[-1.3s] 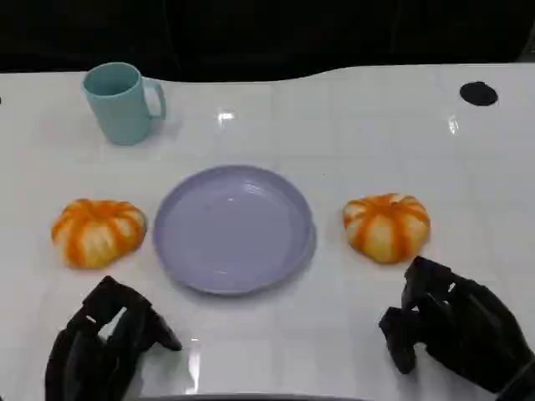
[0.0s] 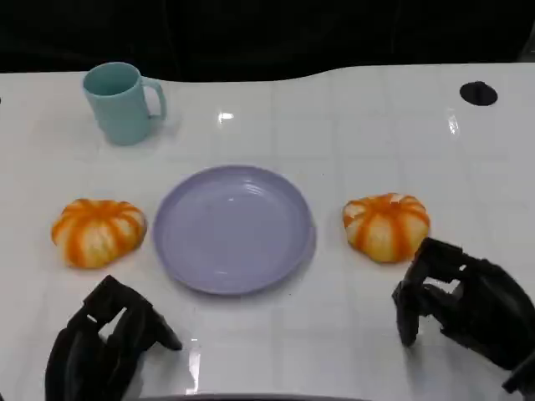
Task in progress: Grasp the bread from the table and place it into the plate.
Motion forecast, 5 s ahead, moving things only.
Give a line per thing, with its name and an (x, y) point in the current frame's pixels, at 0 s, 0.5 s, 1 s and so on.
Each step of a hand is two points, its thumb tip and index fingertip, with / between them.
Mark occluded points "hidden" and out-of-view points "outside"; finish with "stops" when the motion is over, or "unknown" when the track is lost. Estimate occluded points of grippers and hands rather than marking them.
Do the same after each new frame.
orange striped bread: (386, 227) (386, 227) (386, 227) (386, 227) (386, 227) (386, 227) (386, 227) (383, 221) (375, 206) (367, 191) (300, 186)
right robot hand: (408, 343)/(405, 288) (426, 319)/(409, 247) (445, 296)/(414, 206) (433, 302)/(395, 206) (422, 277)/(373, 197) (422, 275)/(373, 203) (409, 272)/(362, 204) (390, 264)/(350, 199) (375, 247)/(347, 189) (360, 230)/(344, 178) (297, 225)/(277, 175)

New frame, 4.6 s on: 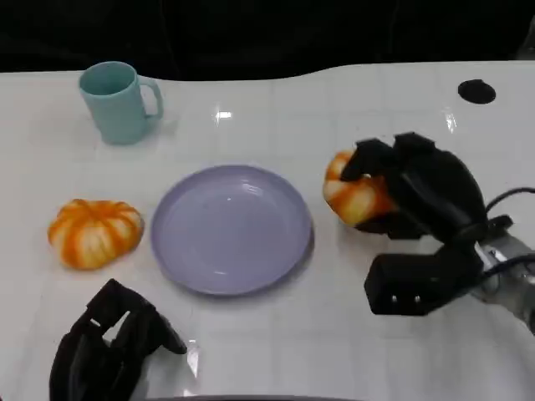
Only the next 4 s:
orange striped bread: (365, 188) (284, 185) (244, 195) (237, 218) (241, 239) (250, 244) stops
right robot hand: (357, 226)/(344, 176) (282, 224)/(261, 174) (244, 233)/(219, 185) (240, 246)/(211, 190) (238, 255)/(205, 183) (240, 251)/(207, 171) (292, 254)/(256, 189) (347, 286)/(327, 235) (385, 333)/(393, 284)

